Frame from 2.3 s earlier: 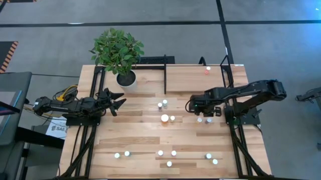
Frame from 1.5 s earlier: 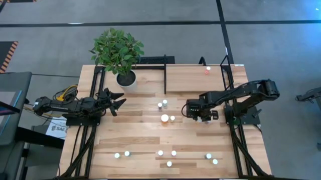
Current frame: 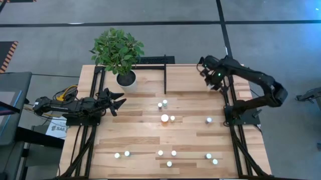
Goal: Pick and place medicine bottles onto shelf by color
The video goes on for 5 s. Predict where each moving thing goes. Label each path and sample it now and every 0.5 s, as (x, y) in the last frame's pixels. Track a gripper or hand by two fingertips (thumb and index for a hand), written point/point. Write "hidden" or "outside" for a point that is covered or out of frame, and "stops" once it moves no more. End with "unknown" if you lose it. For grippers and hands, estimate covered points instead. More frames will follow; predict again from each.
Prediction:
small yellow medicine bottle: (209, 87) (210, 80) (212, 78) (212, 76) (211, 76) (210, 76) (210, 76) (210, 77) (210, 79) (210, 78) (209, 77)
gloved human hand: outside (216, 179)/(221, 177) (220, 178)/(225, 172) (219, 178)/(225, 171) (218, 178)/(224, 172) (216, 179)/(221, 173) (212, 179)/(217, 175) outside (215, 179)/(220, 177) (217, 179)/(222, 174) (217, 178)/(222, 172)
robot's right gripper: (207, 85)/(211, 89) (208, 78)/(210, 82) (210, 75)/(212, 79) (211, 74)/(212, 78) (209, 74)/(210, 78) (208, 74)/(209, 78) (207, 72)/(211, 75) (206, 76)/(211, 77) (208, 79)/(211, 83) (209, 75)/(210, 79) (207, 74)/(208, 79)

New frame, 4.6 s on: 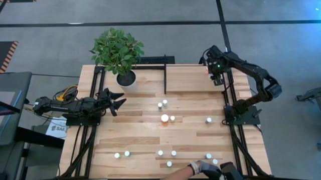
robot's left gripper: (124, 94)/(126, 99) (124, 94)/(126, 99) (124, 94)/(126, 99) (124, 94)/(126, 99) (124, 94)/(126, 99) (124, 94)/(126, 99) (124, 94)/(126, 99) (124, 94)/(126, 99) (124, 94)/(126, 99) (124, 94)/(126, 99) (127, 101)/(127, 107)
robot's right gripper: (209, 74)/(210, 78) (207, 74)/(208, 78) (206, 74)/(208, 78) (206, 73)/(209, 77) (209, 74)/(213, 77) (206, 82)/(209, 83) (202, 93)/(203, 93) (202, 95)/(203, 95) stops

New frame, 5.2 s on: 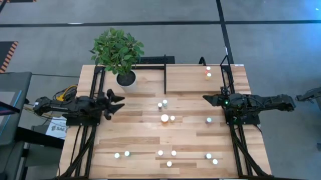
robot's left gripper: (125, 98)/(124, 104) (125, 97)/(124, 103) (142, 94)/(142, 100) (162, 93)/(165, 99) (161, 94)/(167, 97) (162, 98)/(167, 101) stops

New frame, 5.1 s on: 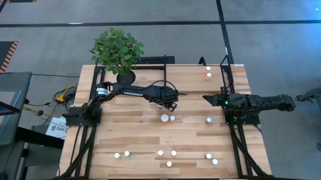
robot's left gripper: (164, 99)/(168, 102) (165, 99)/(167, 102) (170, 95)/(173, 98) (177, 88)/(178, 91) (175, 81)/(176, 85) (178, 85)/(179, 88) (183, 99)/(183, 102) (181, 101)/(182, 105) (180, 100)/(181, 103) (182, 94)/(184, 100) (163, 95)/(167, 100)

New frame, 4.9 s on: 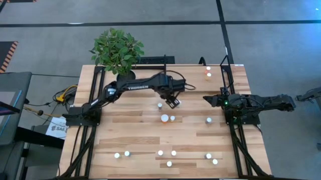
robot's left gripper: (165, 95)/(169, 100) (159, 97)/(163, 102) (156, 96)/(161, 100) (151, 96)/(156, 100) (157, 100)/(161, 104) (158, 102)/(162, 106) (160, 104)/(164, 108) (161, 104)/(164, 106) (165, 103)/(166, 105) (171, 101)/(173, 103) (171, 101)/(173, 103)

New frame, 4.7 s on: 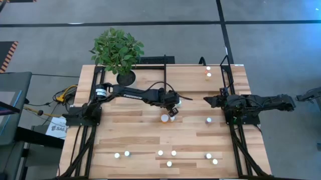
robot's left gripper: (172, 101)/(173, 103) (171, 100)/(173, 102) (171, 99)/(173, 101) (170, 97)/(173, 101) (170, 95)/(175, 100) (163, 107)/(167, 113) (166, 116)/(169, 123) (164, 112)/(170, 121) (162, 114)/(168, 122) (163, 114)/(167, 120) (166, 109)/(170, 115)

